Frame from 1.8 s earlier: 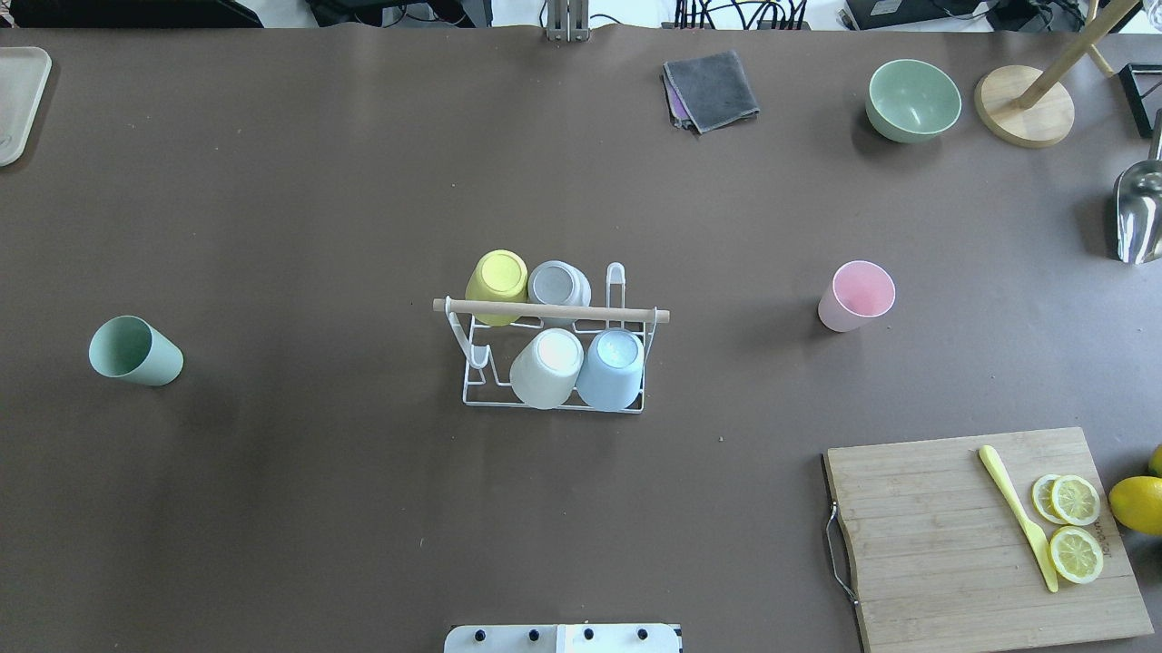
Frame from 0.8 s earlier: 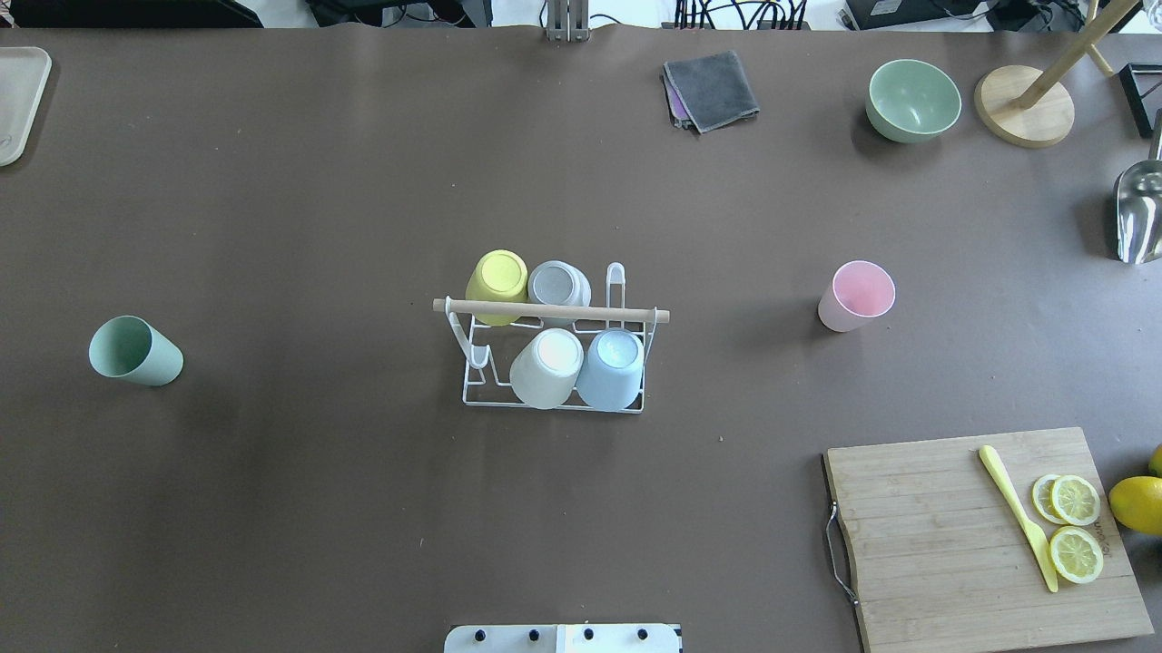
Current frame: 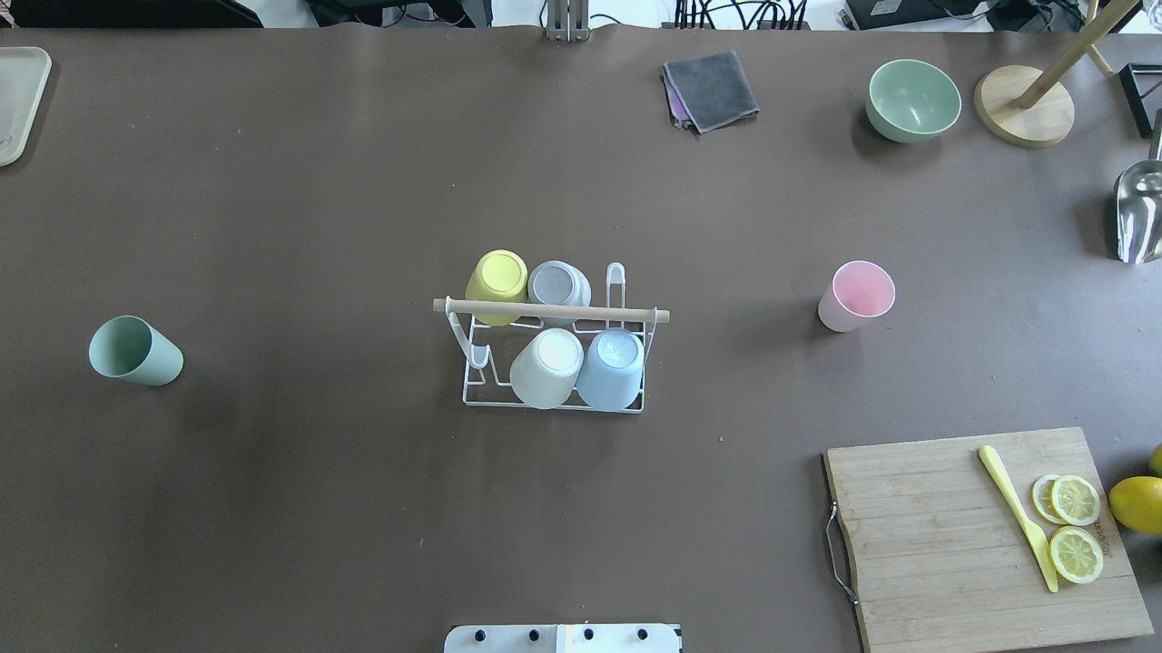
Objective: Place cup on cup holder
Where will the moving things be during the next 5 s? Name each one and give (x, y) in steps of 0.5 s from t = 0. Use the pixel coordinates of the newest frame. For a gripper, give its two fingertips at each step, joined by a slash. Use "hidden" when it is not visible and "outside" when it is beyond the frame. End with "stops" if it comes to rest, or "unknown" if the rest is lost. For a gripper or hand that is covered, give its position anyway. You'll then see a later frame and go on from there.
robot's left gripper: outside outside outside outside outside outside outside outside outside (18, 213)/(95, 225) (76, 235)/(143, 253)
robot's right gripper: outside outside (1057, 224)/(1116, 180) (973, 270)/(1021, 217) (914, 275)/(952, 218) (867, 270)/(897, 213) (838, 283)/(862, 226) (833, 295)/(850, 238) (831, 304)/(846, 247) (833, 308)/(844, 252) (834, 317)/(843, 262)

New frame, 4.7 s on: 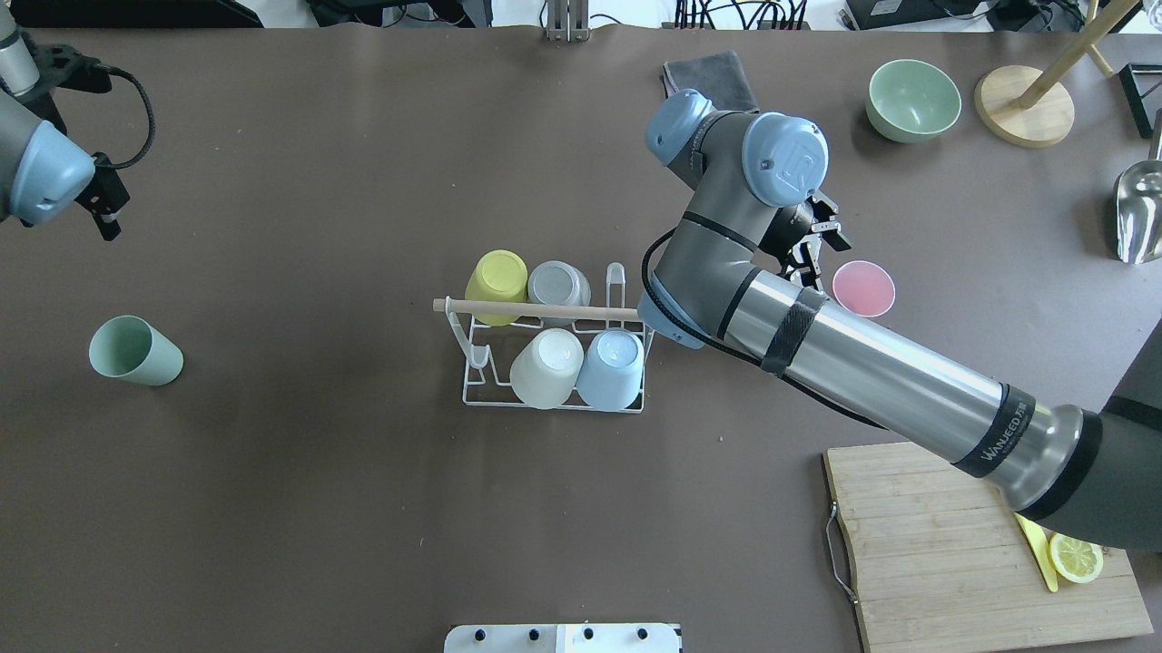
pink cup: (857, 296) (857, 296) (857, 296) (858, 296) (859, 296) (864, 296) (868, 296) (872, 296) stops
robot's left gripper: (44, 223)/(116, 239) (88, 252)/(153, 269) (95, 280)/(160, 293) (106, 295)/(174, 303) (109, 309)/(177, 317) (111, 319)/(179, 324) (110, 326)/(179, 329) (113, 336)/(182, 336) (109, 349)/(177, 349) stops
robot's right gripper: (833, 311)/(844, 255) (834, 320)/(843, 266) (839, 329)/(846, 275) (847, 334)/(854, 279) (853, 336)/(859, 282) (857, 335)/(862, 281) (860, 334)/(865, 279) (866, 336)/(871, 281) stops

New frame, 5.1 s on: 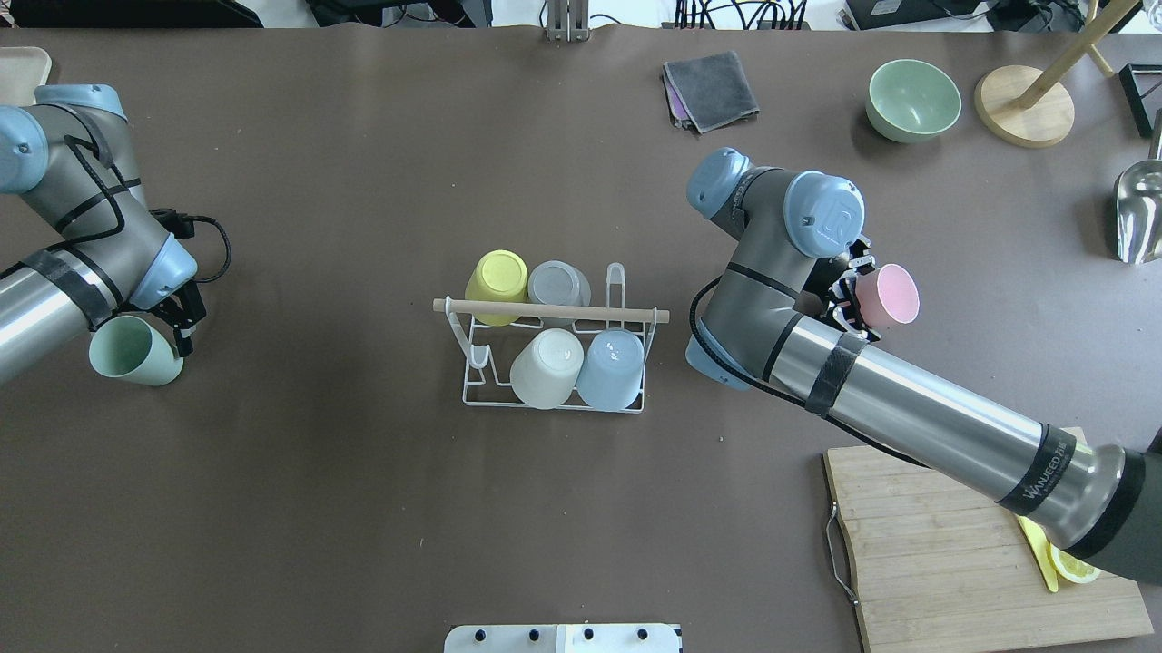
green cup: (136, 350) (136, 352) (136, 353) (119, 355) (96, 311) (78, 215) (121, 163) (214, 151) (321, 140) (427, 130) (467, 187)
pink cup: (881, 296) (880, 295) (879, 294) (880, 291) (907, 267) (956, 222) (976, 194) (972, 186) (947, 179) (922, 171) (901, 145)
robot's left gripper: (114, 355)/(181, 354) (117, 358)/(184, 356) (126, 366)/(179, 364) (110, 372)/(158, 372) (79, 310)/(127, 320) (77, 212)/(122, 240) (139, 150)/(178, 184) (262, 105)/(297, 139) (341, 56)/(379, 93) (434, 92)/(466, 135) (485, 152)/(520, 196)
robot's right gripper: (874, 339)/(880, 284) (876, 338)/(880, 286) (875, 336)/(879, 294) (876, 332)/(879, 290) (895, 307)/(899, 265) (950, 272)/(956, 227) (963, 239)/(970, 196) (949, 221)/(952, 176) (929, 230)/(926, 186) (902, 213)/(893, 166) (872, 183)/(871, 131)

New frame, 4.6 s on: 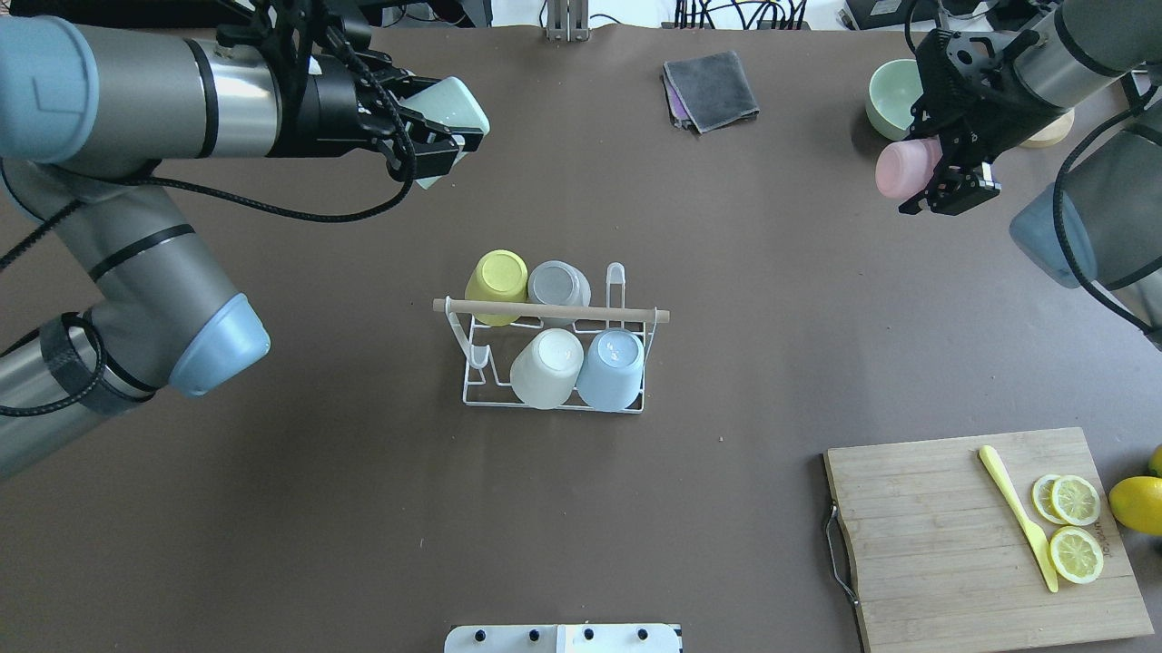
green cup: (441, 129) (471, 195) (487, 251) (477, 283) (475, 304) (484, 315) (488, 321) stops
pink cup: (919, 170) (898, 141) (878, 121) (830, 136) (752, 161) (665, 172) (614, 193) (603, 224) (605, 232) (606, 237) (606, 241)
robot's left gripper: (446, 99)/(478, 143) (488, 163)/(524, 207) (485, 221)/(527, 262) (472, 264)/(514, 306) (478, 285)/(519, 327) (484, 288)/(526, 329) stops
robot's right gripper: (900, 210)/(892, 162) (867, 180)/(867, 127) (844, 151)/(855, 97) (748, 172)/(766, 121) (634, 173)/(660, 126) (590, 180)/(618, 135) (569, 207)/(596, 161) (563, 242)/(588, 195) (565, 251)/(589, 203) stops

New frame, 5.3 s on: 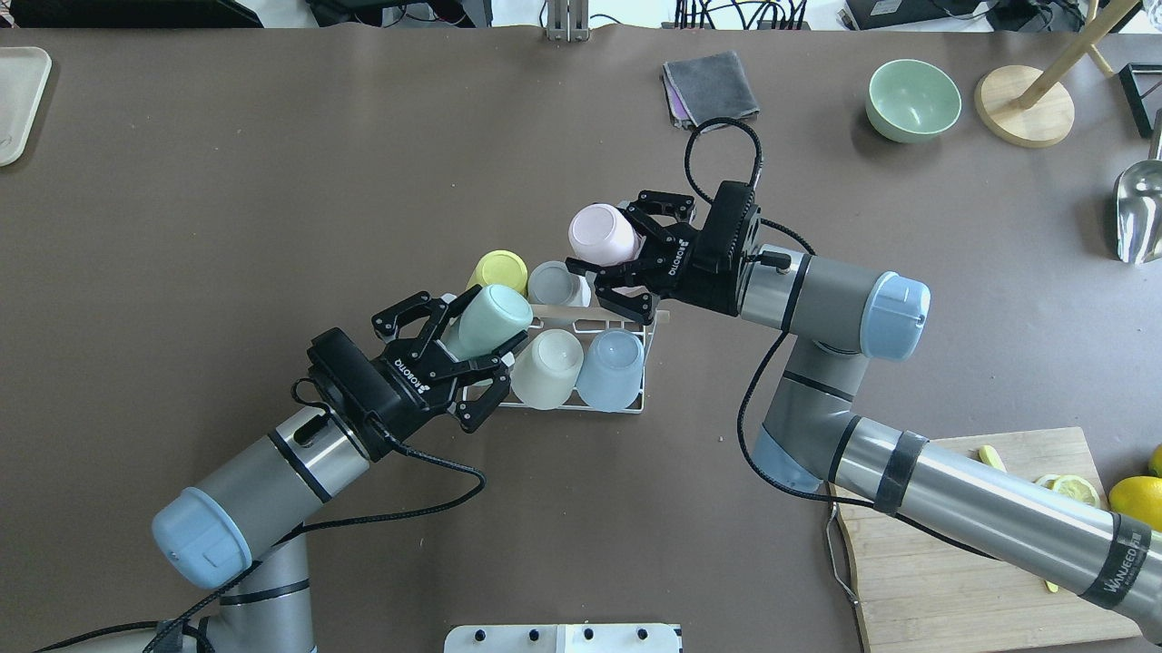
green cup: (485, 325) (480, 367) stops
pink cup: (606, 241) (606, 241) (606, 241) (609, 254) (615, 279) stops
robot's left gripper: (483, 293)/(523, 334) (468, 291)/(523, 349) (466, 289)/(522, 348) (466, 240)/(524, 306) (433, 150)/(484, 221) (384, 134)/(428, 198) (284, 155)/(336, 205) (131, 171)/(199, 208) outside/(33, 236) outside outside
robot's right gripper: (566, 260)/(590, 211) (566, 261)/(590, 212) (567, 261)/(590, 212) (573, 268)/(601, 210) (579, 272)/(610, 207) (578, 270)/(609, 205) (564, 258)/(597, 194) (552, 247)/(588, 181) (594, 244)/(632, 185) (665, 251)/(705, 203) (777, 250)/(812, 203)

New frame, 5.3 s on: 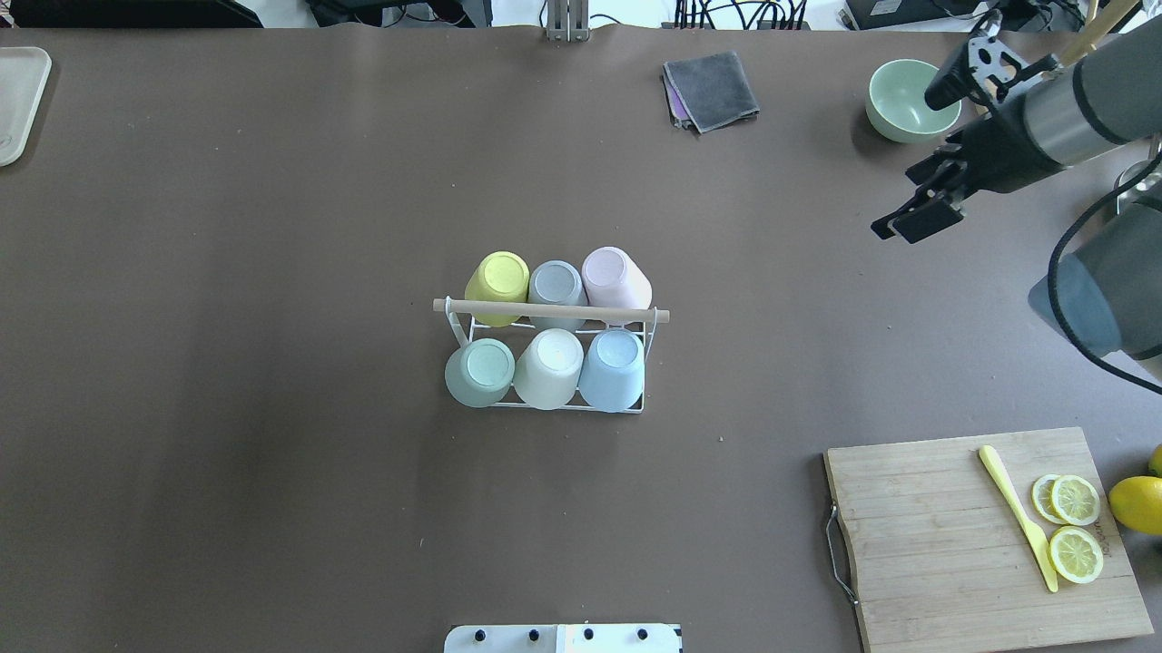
robot's right gripper: (867, 233)/(900, 183) (1039, 198)/(1089, 162) outside outside outside outside outside stops

